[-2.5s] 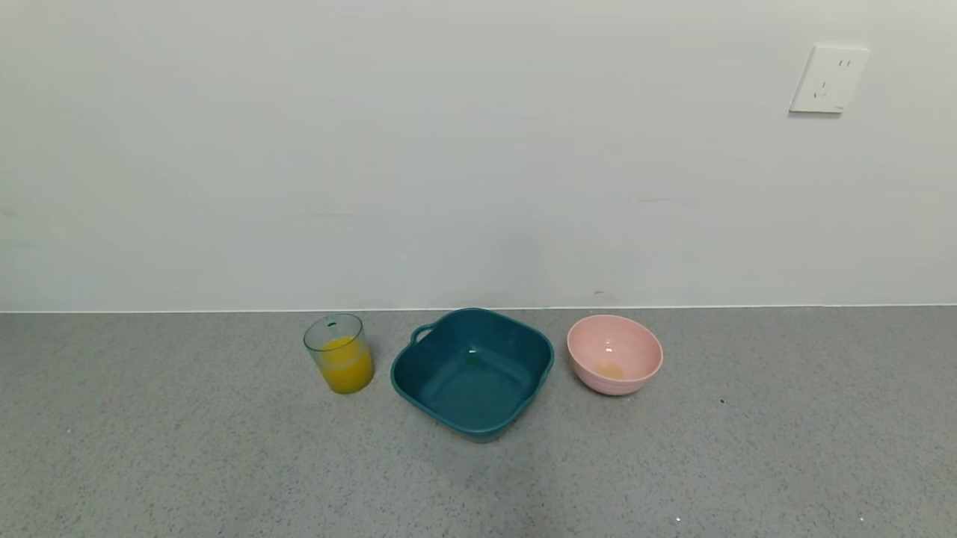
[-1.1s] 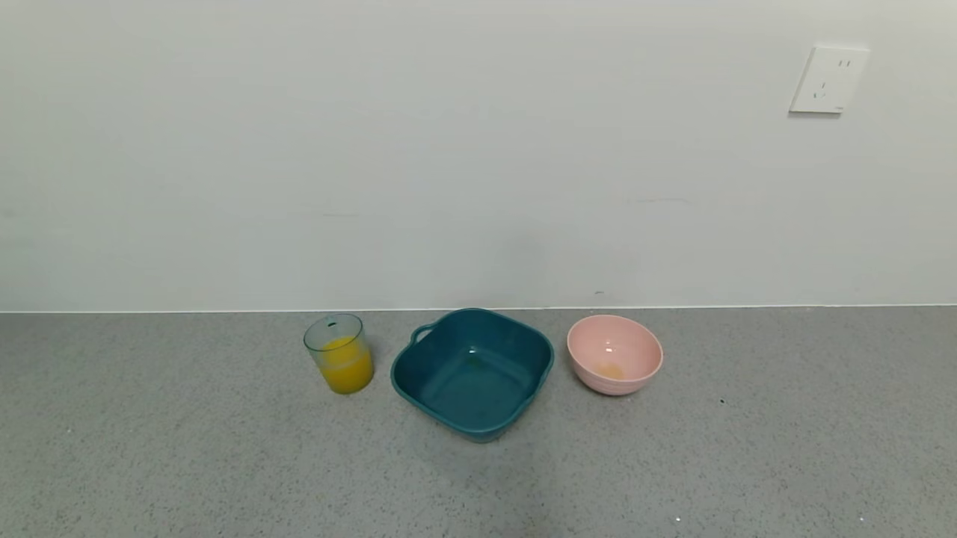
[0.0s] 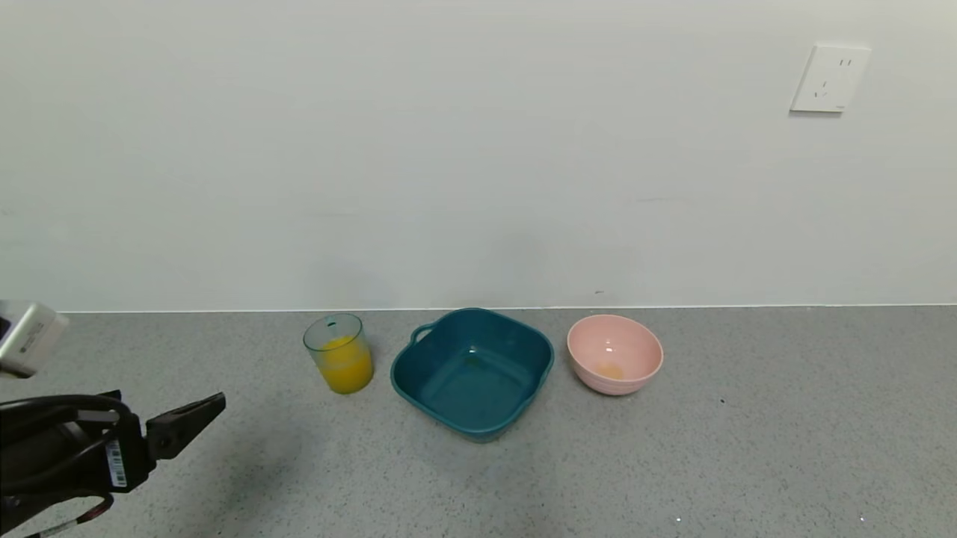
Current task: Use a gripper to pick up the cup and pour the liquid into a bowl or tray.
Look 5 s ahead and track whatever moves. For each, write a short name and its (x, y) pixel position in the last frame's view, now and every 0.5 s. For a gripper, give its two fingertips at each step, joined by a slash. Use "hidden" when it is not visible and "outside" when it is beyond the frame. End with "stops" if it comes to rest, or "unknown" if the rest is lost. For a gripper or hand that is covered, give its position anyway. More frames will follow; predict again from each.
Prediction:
robot's left gripper: (99, 396)/(205, 396) (167, 393)/(257, 393) (212, 392)/(291, 393) (248, 381)/(318, 383) (282, 376)/(345, 377) (298, 362)/(357, 364) (308, 355)/(365, 356) (312, 350)/(368, 351) (315, 345)/(369, 346) (320, 346)/(366, 347) (323, 348)/(364, 348)

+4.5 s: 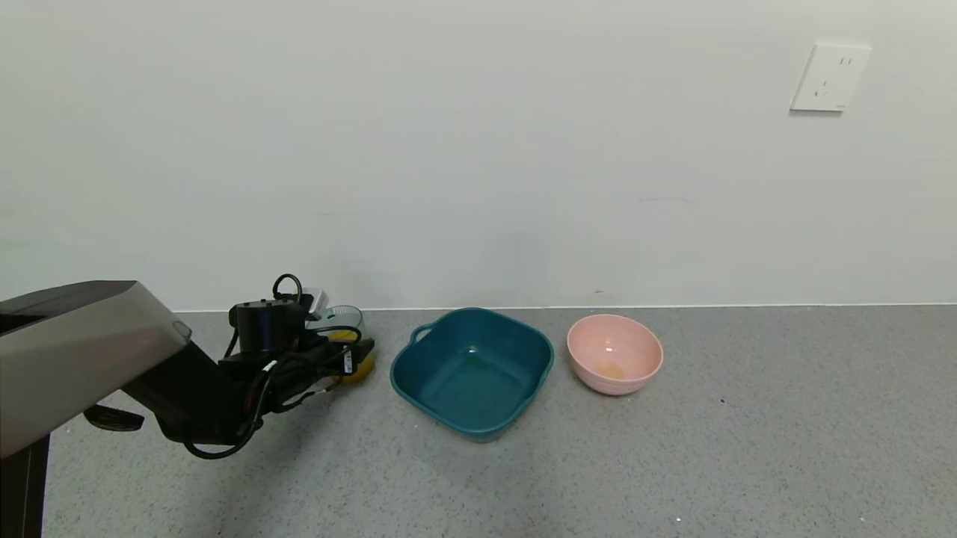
translucent blue-green cup: (342, 345) (342, 345) (341, 344) (337, 335) (331, 314) (332, 299) (352, 295) (379, 314) (397, 321) (405, 325) (412, 327)
robot's left gripper: (321, 346)/(365, 347) (323, 348)/(364, 348) (320, 344)/(362, 345) (314, 329)/(357, 332) (309, 308)/(354, 314) (305, 289)/(354, 303) (324, 275)/(375, 297) (353, 291)/(397, 324) (366, 305)/(399, 345) (380, 305)/(406, 349) (384, 296)/(404, 343)

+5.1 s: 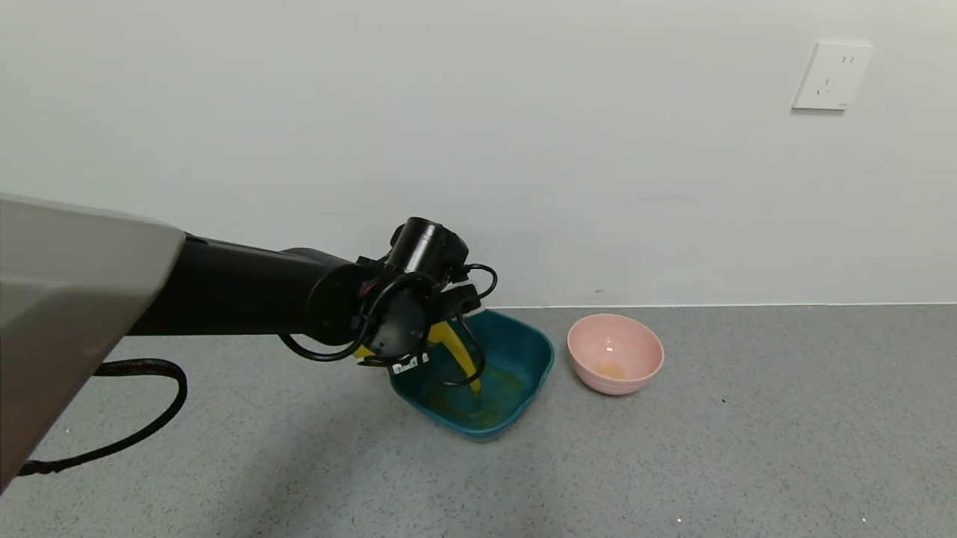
translucent blue-green cup: (413, 327) (414, 329) (417, 327) (420, 324) (424, 322) (427, 319) (431, 317) (428, 312) (404, 308) (360, 311) (308, 311)
robot's left gripper: (385, 295)/(404, 343) (389, 295)/(401, 344) (388, 290)/(394, 340) (386, 287)/(382, 338) (388, 281)/(374, 332) (388, 277)/(373, 328) (392, 274)/(384, 327) (400, 280)/(414, 332) (375, 278)/(411, 323) (320, 286)/(375, 319) (275, 294)/(340, 313)

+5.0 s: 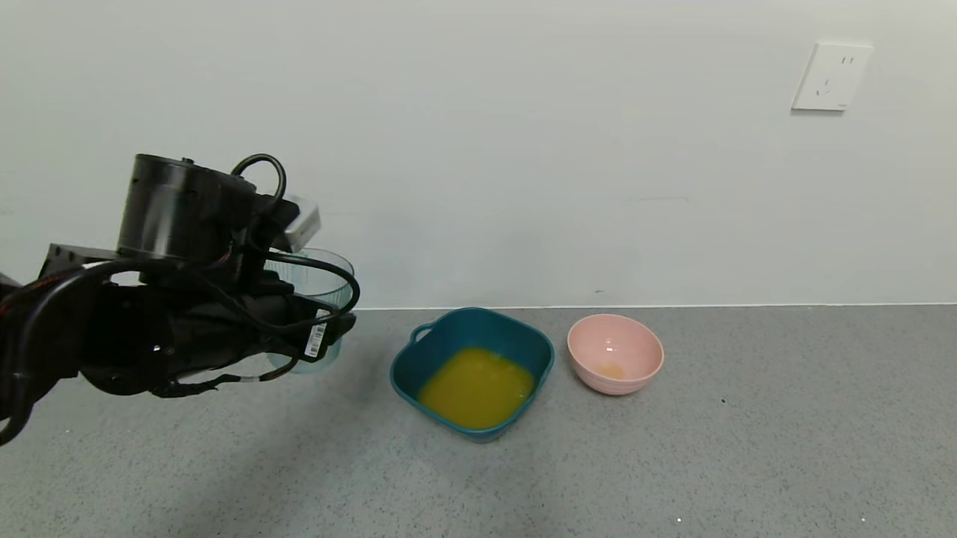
translucent blue-green cup: (308, 311) (288, 319) (283, 323) (293, 336) (309, 351) (318, 360) (326, 369) stops
robot's left gripper: (275, 294)/(340, 313) (259, 308)/(323, 317) (254, 313)/(313, 316) (268, 330)/(322, 330) (291, 348)/(340, 348) (300, 361)/(347, 361) (299, 365)/(352, 365) (296, 363)/(354, 362) (288, 357)/(350, 356) (268, 352)/(336, 351) (222, 365)/(302, 363)

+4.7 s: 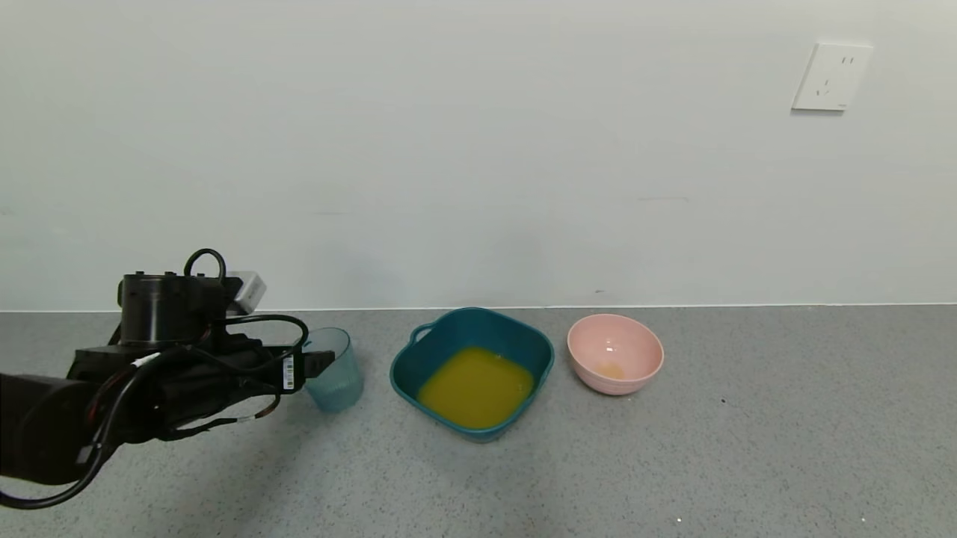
robot's left gripper: (252, 355)/(324, 353) (190, 386)/(278, 384) (101, 450)/(209, 450) (20, 522)/(137, 530) outside outside outside outside outside outside outside

